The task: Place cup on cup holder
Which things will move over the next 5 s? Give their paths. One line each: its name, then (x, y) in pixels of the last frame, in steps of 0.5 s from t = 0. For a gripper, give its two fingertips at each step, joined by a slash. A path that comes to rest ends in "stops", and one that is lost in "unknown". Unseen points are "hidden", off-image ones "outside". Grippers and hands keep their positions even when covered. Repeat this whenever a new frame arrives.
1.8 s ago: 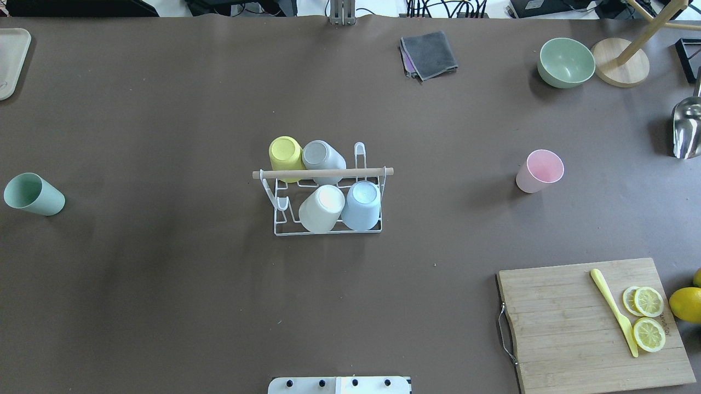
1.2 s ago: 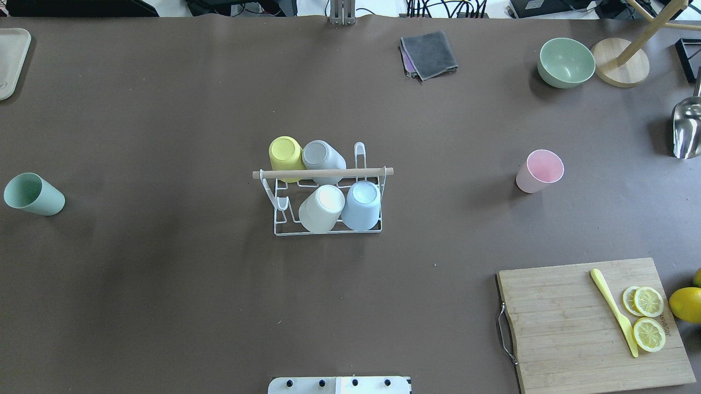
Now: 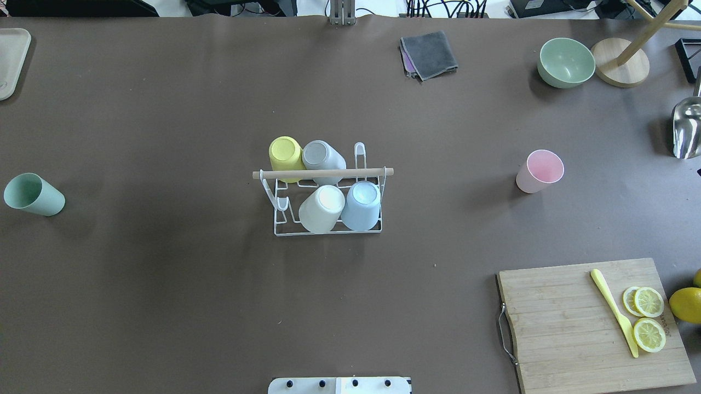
robot's left gripper: outside outside outside/(32, 114) (20, 125)/(57, 136) (35, 151)/(69, 164) (32, 166)/(63, 181) (35, 169)/(64, 184) (41, 171)/(68, 188) (39, 177)/(65, 195) (46, 179)/(71, 197) (44, 179)/(70, 198)
robot's right gripper: (698, 176)/outside (664, 158)/outside (617, 154)/(653, 133) (581, 162)/(610, 132) (541, 151)/(560, 118) (522, 165)/(529, 129) (512, 176)/(513, 140) (518, 178)/(516, 143) (518, 179)/(516, 144) (522, 186)/(520, 151) (519, 194)/(518, 159)

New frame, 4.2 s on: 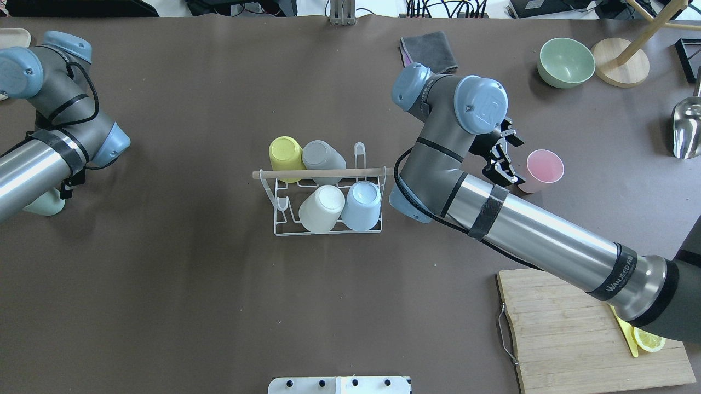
mint green cup: (35, 195) (35, 195) (35, 195) (35, 195) (35, 195) (35, 195) (35, 195) (35, 195) (35, 195) (16, 180) hidden
robot's left gripper: (43, 179)/(69, 197) (45, 178)/(70, 197) (43, 181)/(69, 200) (39, 182)/(64, 202) (34, 187)/(59, 207) (38, 192)/(62, 212) (38, 193)/(62, 213) (38, 194)/(62, 214) (38, 198)/(56, 213) (17, 184)/(35, 201) outside
robot's right gripper: (520, 182)/(518, 147) (521, 190)/(519, 155) (518, 196)/(517, 161) (522, 197)/(519, 162) (522, 201)/(519, 166) (522, 201)/(519, 166) (525, 200)/(520, 164) (527, 194)/(522, 159) (531, 190)/(525, 156) (536, 191)/(530, 156) (539, 190)/(533, 156)

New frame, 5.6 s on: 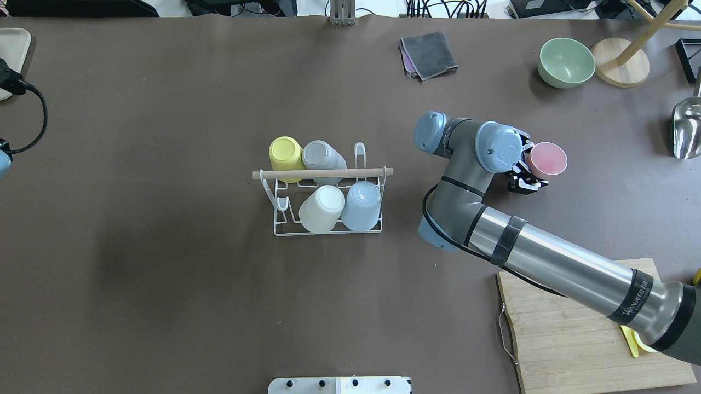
mint green cup: hidden (28, 121) (91, 98) (140, 107) (184, 124) (225, 142) (236, 175) (245, 190) (254, 183) (263, 180) (271, 183)
pink cup: (543, 163) (552, 160) (578, 146) (577, 143) (569, 143) (559, 141) (537, 124) (520, 110) (505, 95) (484, 75) (455, 70)
robot's left gripper: outside/(2, 173) (24, 116)/(54, 132) (95, 90)/(122, 104) (138, 65)/(162, 81) (180, 76)/(205, 97) (222, 127)/(252, 150) (235, 176)/(269, 198) (234, 171)/(268, 192) (244, 164)/(278, 183) (253, 163)/(287, 181) (262, 167)/(295, 185)
robot's right gripper: (542, 185)/(537, 155) (549, 181)/(544, 155) (571, 166)/(568, 139) (588, 164)/(590, 136) (577, 164)/(583, 138) (548, 157)/(554, 131) (522, 140)/(526, 112) (510, 130)/(513, 100) (494, 114)/(499, 84) (472, 91)/(482, 62) (440, 81)/(449, 50)

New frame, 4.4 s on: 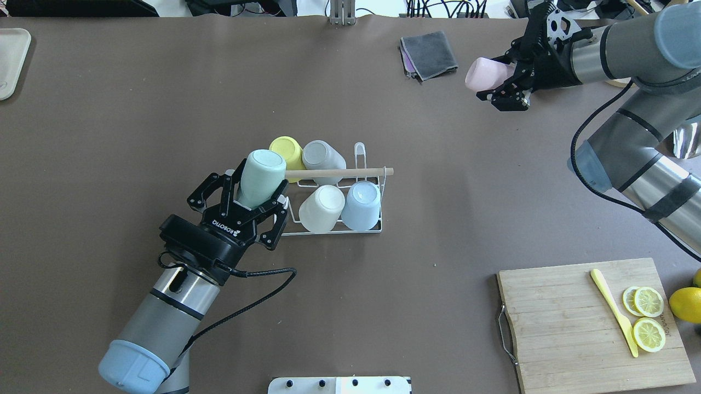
mint green cup: (261, 180) (269, 182) (277, 185) (276, 184) (276, 184) (277, 184) (278, 186) (279, 187) (281, 201) (284, 214) (284, 214)
pink cup: (491, 77) (462, 71) (434, 67) (426, 77) (416, 86) (394, 97) (368, 111) (361, 115) (355, 120) (350, 127) (350, 132)
robot's left gripper: (250, 162)/(284, 181) (259, 166)/(293, 184) (266, 169)/(299, 186) (266, 168)/(299, 186) (266, 167)/(299, 185) (267, 168)/(299, 186) (268, 170)/(300, 187) (268, 171)/(300, 189) (268, 174)/(300, 192) (261, 173)/(303, 197) (255, 156)/(300, 180)
robot's right gripper: (477, 96)/(487, 66) (449, 82)/(458, 52) (418, 85)/(424, 51) (407, 94)/(413, 60) (395, 100)/(400, 68) (367, 115)/(372, 83) (352, 127)/(357, 94) (345, 131)/(351, 99) (341, 133)/(347, 100) (335, 144)/(340, 111) (334, 149)/(338, 117)

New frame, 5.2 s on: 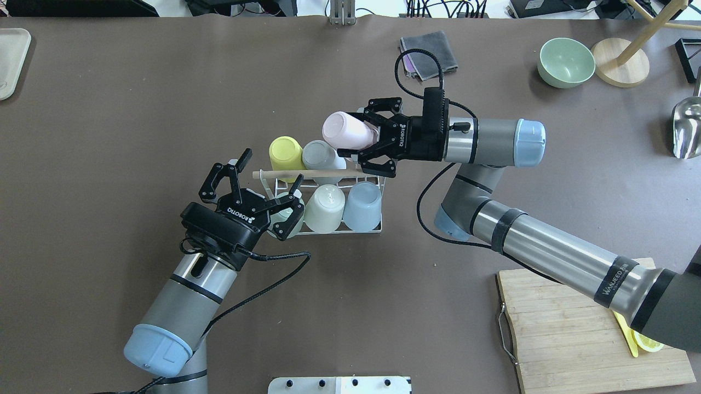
pink cup: (350, 134) (352, 137) (356, 147) (359, 159) stops
robot's left gripper: (253, 151)/(299, 175) (242, 114)/(292, 139) (232, 75)/(283, 103) (208, 16)/(259, 49) outside/(229, 23) (150, 15)/(186, 44) (114, 51)/(152, 74) (23, 89)/(66, 110) outside/(3, 156) outside outside
robot's right gripper: (335, 150)/(340, 118) (338, 153)/(342, 121) (339, 155)/(343, 123) (344, 161)/(350, 118) (345, 158)/(351, 115) (355, 140)/(360, 97) (362, 131)/(369, 94) (375, 124)/(387, 94) (410, 115)/(429, 94) (461, 110)/(489, 97) (523, 123)/(560, 115)

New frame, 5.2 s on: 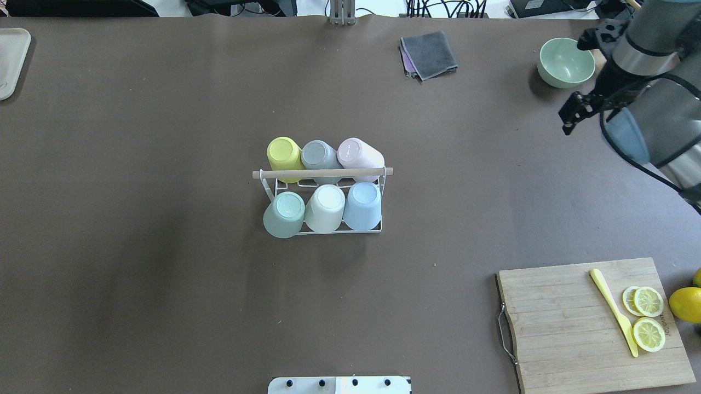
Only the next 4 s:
robot's right gripper: (562, 133)/(602, 126) (668, 164)/outside outside outside outside stops

